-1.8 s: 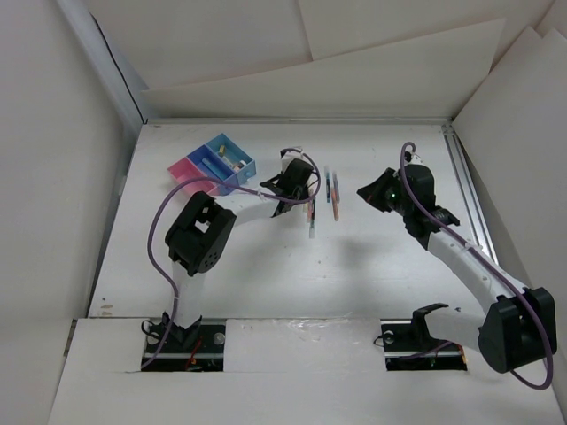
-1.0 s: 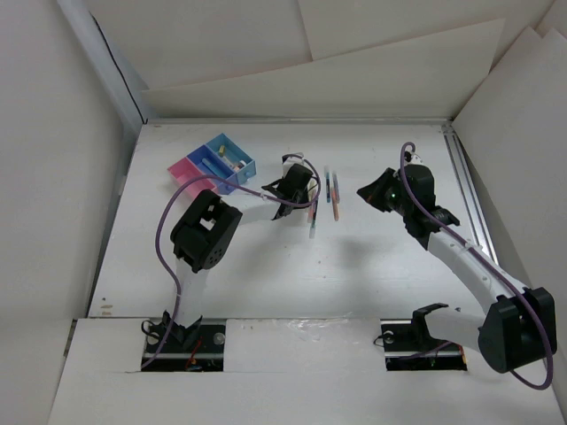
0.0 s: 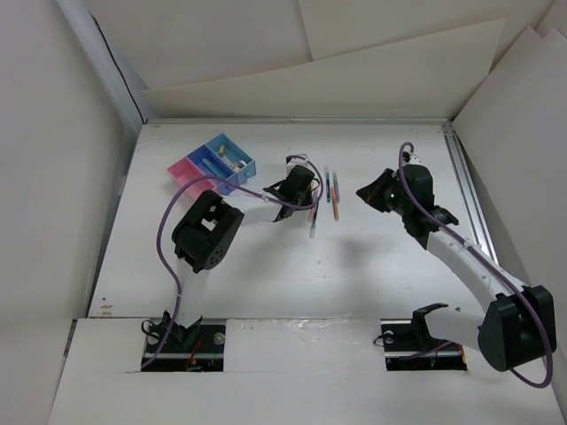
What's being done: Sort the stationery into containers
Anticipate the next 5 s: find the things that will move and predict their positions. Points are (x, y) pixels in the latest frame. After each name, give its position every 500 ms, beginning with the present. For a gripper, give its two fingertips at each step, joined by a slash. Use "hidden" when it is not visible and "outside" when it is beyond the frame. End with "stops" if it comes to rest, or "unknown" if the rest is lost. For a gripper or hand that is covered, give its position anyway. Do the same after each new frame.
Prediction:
robot's left gripper: (306, 201)/(311, 200) (307, 198)/(310, 198) (276, 174)/(279, 173) (206, 180)/(208, 178) (196, 185)/(199, 181) (239, 179)/(247, 174) (309, 211)/(315, 212) (308, 213)/(314, 214) (311, 210)/(314, 211) (275, 179)/(278, 178) (208, 182)/(210, 180)

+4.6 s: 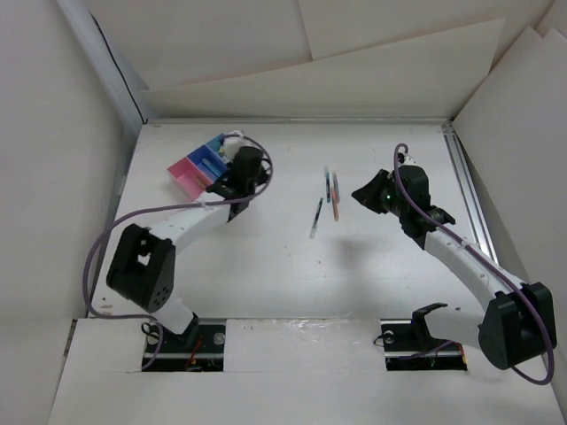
robot's left gripper: (260, 170)/(263, 169) (207, 182)/(209, 179) (198, 190)/(205, 180) (276, 179)/(287, 176) (315, 219)/(327, 222) (305, 213)/(317, 216) (298, 213)/(308, 216) (299, 213)/(302, 214) (212, 168)/(214, 166) (199, 177)/(200, 174) (192, 182)/(198, 172)

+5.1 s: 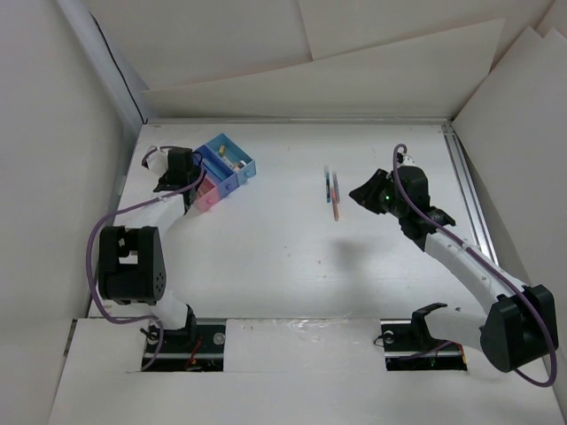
blue pen: (328, 184) (328, 184) (328, 184) (328, 184) hidden hidden hidden hidden hidden (197, 185) (197, 185)
robot's left gripper: (192, 181)/(198, 171) (303, 161)/(310, 159) (321, 185)/(328, 185) (324, 190)/(331, 190) (326, 191)/(329, 191) (300, 175)/(302, 174) (199, 179)/(201, 177) (196, 191)/(200, 187) (222, 171)/(230, 165) (329, 211)/(339, 211) (333, 210)/(340, 209)
robot's right gripper: (350, 193)/(353, 194) (359, 189)/(359, 189) (364, 187)/(365, 188) (361, 189)/(363, 190) (360, 189)/(362, 190) (360, 189)/(362, 190) (356, 193)/(357, 194) (353, 194)/(355, 195) (353, 194)/(355, 195) (367, 186)/(372, 189) (372, 185)/(376, 188)

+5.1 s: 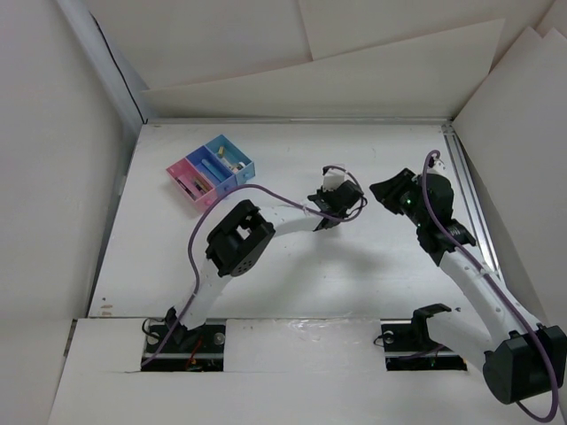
robot's left gripper: (331, 209)/(336, 209) (302, 213)/(305, 213) (215, 175)/(218, 172) (197, 183)/(199, 180) (200, 185)/(206, 177) (323, 181)/(335, 179) (329, 192)/(341, 190) (331, 192)/(333, 191) (274, 173)/(277, 172) (204, 176)/(206, 174) (196, 187)/(199, 184)

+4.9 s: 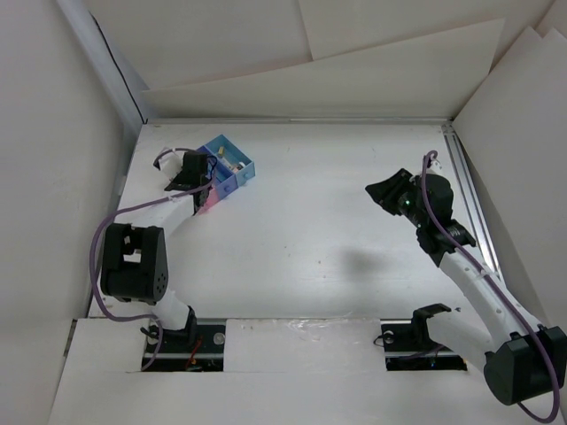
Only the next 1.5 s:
robot's left gripper: (198, 187)/(200, 184) (191, 187)/(202, 173) (224, 174)/(246, 161) (253, 201)/(273, 199)

